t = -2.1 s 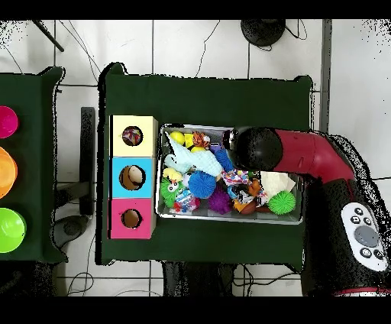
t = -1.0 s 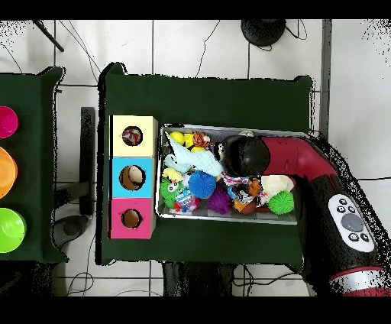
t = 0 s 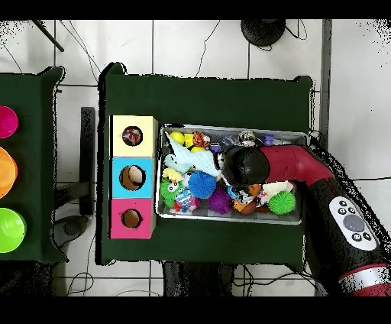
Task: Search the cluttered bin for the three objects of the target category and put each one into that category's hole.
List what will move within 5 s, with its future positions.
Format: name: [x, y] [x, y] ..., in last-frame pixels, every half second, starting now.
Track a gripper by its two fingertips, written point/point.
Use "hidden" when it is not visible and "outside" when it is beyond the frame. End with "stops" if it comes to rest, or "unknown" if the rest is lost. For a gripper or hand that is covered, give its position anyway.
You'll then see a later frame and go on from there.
gripper: [220, 155]/[232, 152] [211, 155]/[222, 151] [211, 153]/[222, 149] [221, 149]/[232, 144] [230, 149]/[241, 144] [240, 158]/[251, 153] [236, 168]/[247, 162] [231, 173]/[241, 167] [225, 177]/[234, 171] [224, 179]/[233, 173] [233, 178]/[233, 178]

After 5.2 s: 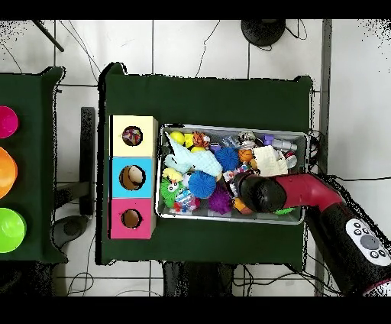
multicolored patterned packet: [238, 174] [240, 172] [234, 169] [207, 168] [180, 171] [154, 177] [143, 182] [140, 179] [132, 170] [126, 157] [125, 149]
gripper: [234, 177]/[234, 177] [238, 176]/[238, 176] [235, 170]/[235, 170] [203, 167]/[203, 167] [174, 171]/[174, 171] [145, 181]/[145, 181] [132, 185]/[132, 185] [132, 184]/[132, 184] [126, 173]/[126, 173] [115, 158]/[115, 158] [114, 145]/[114, 145]

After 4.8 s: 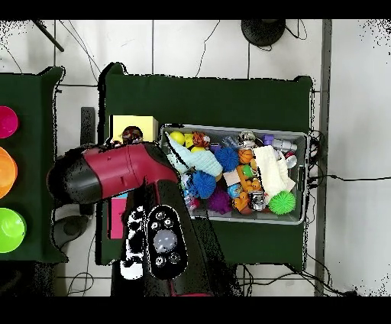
multicolored patterned packet: [125, 150] [126, 146] hidden hidden hidden hidden hidden hidden [139, 130] stops
gripper: [114, 147]/[114, 147] [120, 144]/[120, 144] [126, 148]/[126, 148] [127, 149]/[127, 149] [126, 147]/[126, 147] [121, 139]/[121, 139] [120, 134]/[120, 134] [121, 133]/[121, 133] [132, 128]/[132, 128] [137, 126]/[137, 126] [137, 126]/[137, 126]

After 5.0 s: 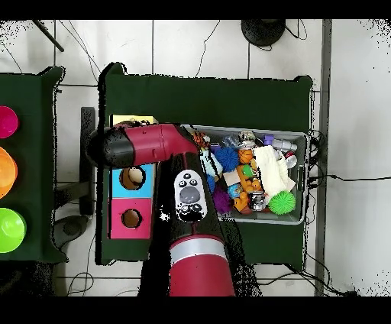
multicolored patterned packet: [141, 129] [140, 130] [140, 130] [141, 133] [141, 134] [141, 133] [140, 132] [138, 132] [136, 134] [134, 136] [133, 136]
gripper: [137, 126]/[137, 126] [137, 126]/[137, 126] [138, 127]/[138, 127] [140, 132]/[140, 132] [141, 132]/[141, 132] [140, 129]/[140, 129] [140, 129]/[140, 129] [140, 130]/[140, 130] [140, 134]/[140, 134] [137, 139]/[137, 139] [137, 139]/[137, 139]

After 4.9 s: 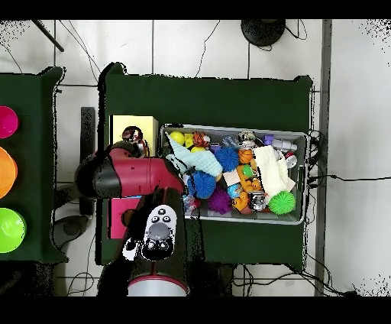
gripper: [137, 139]/[137, 139] [139, 136]/[139, 136] [139, 134]/[139, 134] [140, 128]/[140, 128] [140, 123]/[140, 123] [137, 123]/[141, 122] [135, 123]/[141, 123] [134, 125]/[141, 125] [136, 133]/[141, 132] [141, 134]/[141, 134] [142, 134]/[142, 134]

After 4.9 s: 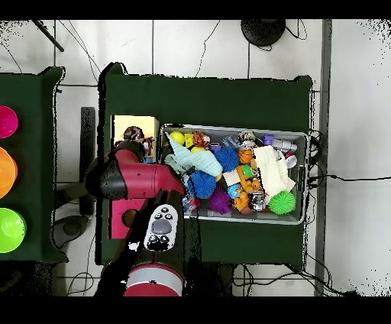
gripper: [142, 134]/[142, 134] [143, 131]/[143, 131] [142, 127]/[142, 127] [141, 126]/[142, 126] [134, 126]/[143, 125] [134, 126]/[143, 125] [133, 131]/[142, 130] [131, 134]/[141, 133] stops

